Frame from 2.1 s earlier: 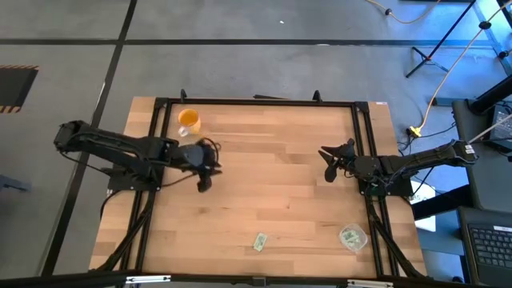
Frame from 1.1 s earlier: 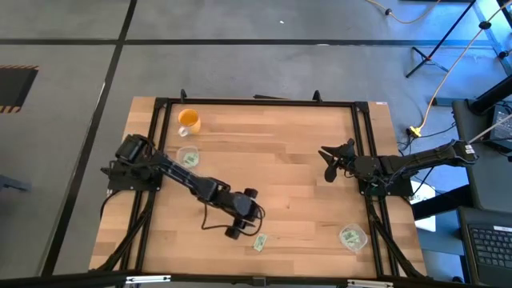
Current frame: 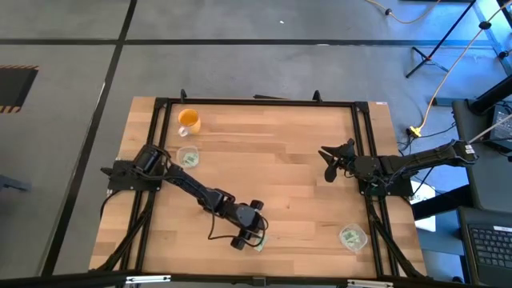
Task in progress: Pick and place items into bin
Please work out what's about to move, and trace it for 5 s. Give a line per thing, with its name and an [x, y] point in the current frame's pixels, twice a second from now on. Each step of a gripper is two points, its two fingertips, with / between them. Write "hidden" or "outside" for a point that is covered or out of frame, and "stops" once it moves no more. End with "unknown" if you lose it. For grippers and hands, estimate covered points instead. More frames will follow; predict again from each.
small green paper banknote: [260, 242] [260, 242] [261, 239] [254, 236] [237, 216] [214, 183] [191, 150] [191, 152] [191, 152] [190, 156] hidden
robot's left gripper: [264, 230]/[261, 237] [263, 231]/[260, 238] [261, 232]/[260, 235] [260, 234]/[260, 235] [245, 219]/[245, 219] [203, 161]/[203, 161] [186, 150]/[186, 150] [191, 150]/[191, 150] [190, 153]/[190, 153] stops

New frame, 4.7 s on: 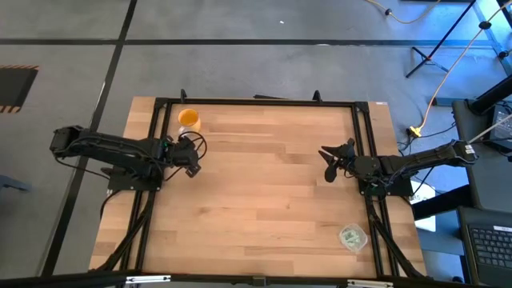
robot's left gripper: [189, 154]/[190, 155] [193, 143]/[196, 146] [197, 140]/[199, 143] [195, 145]/[196, 148] [200, 149]/[201, 152] stops
robot's right gripper: [319, 151]/[322, 147] [319, 151]/[322, 147] [320, 148]/[323, 145] [327, 144]/[329, 140] stops

